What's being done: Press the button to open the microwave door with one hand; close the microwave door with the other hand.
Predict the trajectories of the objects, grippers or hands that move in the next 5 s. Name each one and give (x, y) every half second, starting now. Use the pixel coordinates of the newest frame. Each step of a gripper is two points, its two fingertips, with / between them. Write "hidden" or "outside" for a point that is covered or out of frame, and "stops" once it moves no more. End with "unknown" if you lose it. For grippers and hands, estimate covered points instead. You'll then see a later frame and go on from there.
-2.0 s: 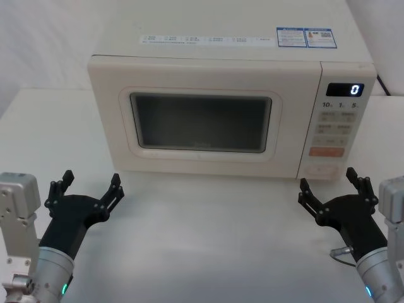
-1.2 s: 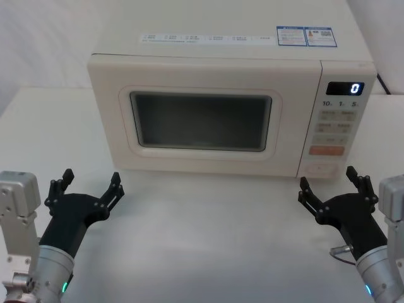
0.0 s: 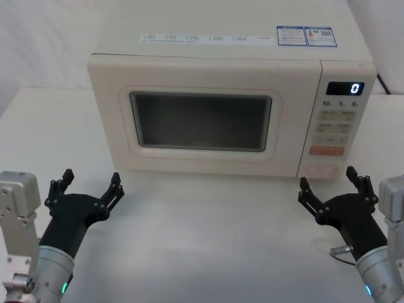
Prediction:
robot's right gripper: (306, 175)/(350, 166) (306, 175)/(350, 166) (314, 172)/(341, 167) (325, 172)/(333, 170) (329, 173)/(330, 172) (327, 172)/(328, 172) (326, 174)/(328, 174) (323, 172)/(324, 172) (322, 169)/(323, 169) (323, 165)/(324, 165) (323, 162)/(324, 162)

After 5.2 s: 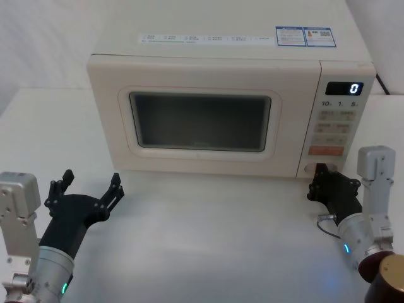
white microwave door: (205, 116) (204, 116) (177, 142) (150, 168) (129, 189) stops
robot's right gripper: (322, 161)/(323, 161) (320, 160)/(321, 160) (320, 160)/(321, 160) (323, 166)/(324, 166) (324, 177)/(326, 177) (331, 179)/(337, 178) (325, 179)/(348, 175) (317, 180)/(356, 174) stops

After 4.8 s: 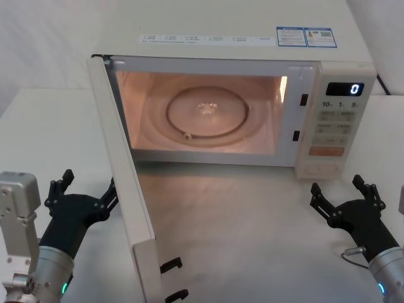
robot's left gripper: (71, 172)/(114, 174) (71, 172)/(114, 174) (71, 172)/(114, 174) (71, 172)/(114, 174) (71, 172)/(114, 174) (71, 172)/(114, 174) (71, 172)/(114, 174) (71, 172)/(114, 174) (71, 172)/(114, 174) (73, 172)/(113, 174) (82, 172)/(103, 173)

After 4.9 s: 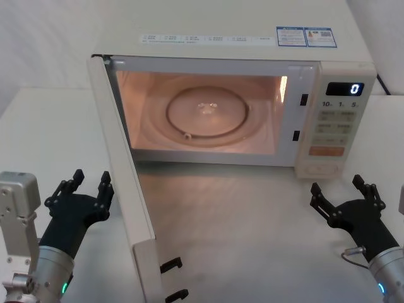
white microwave door: (129, 189) (129, 189) (129, 189) (129, 189) (129, 189) (141, 187) (156, 184) (171, 181) (187, 164) (196, 151) (201, 140)
robot's left gripper: (80, 172)/(106, 173) (90, 175)/(94, 175) (91, 175)/(92, 175) (93, 173)/(94, 173) (82, 163)/(83, 163) (86, 156)/(87, 156) (112, 143)/(113, 143) (144, 138)/(145, 138) (161, 127)/(162, 128) (177, 112)/(178, 113) (189, 102)/(190, 103)

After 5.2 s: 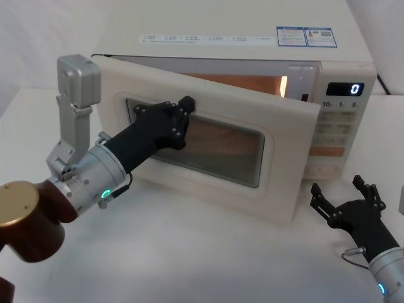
white microwave door: (203, 136) (205, 126) (206, 120) (205, 117) stops
robot's left gripper: (192, 99)/(193, 100) (197, 91)/(198, 91) (198, 86)/(199, 86) (199, 82)/(200, 82) (199, 80)/(200, 81) (190, 88)/(191, 88) (159, 101)/(160, 102) (128, 110)/(142, 114) (94, 129)/(126, 136) (79, 151)/(119, 159) (78, 168)/(116, 175)

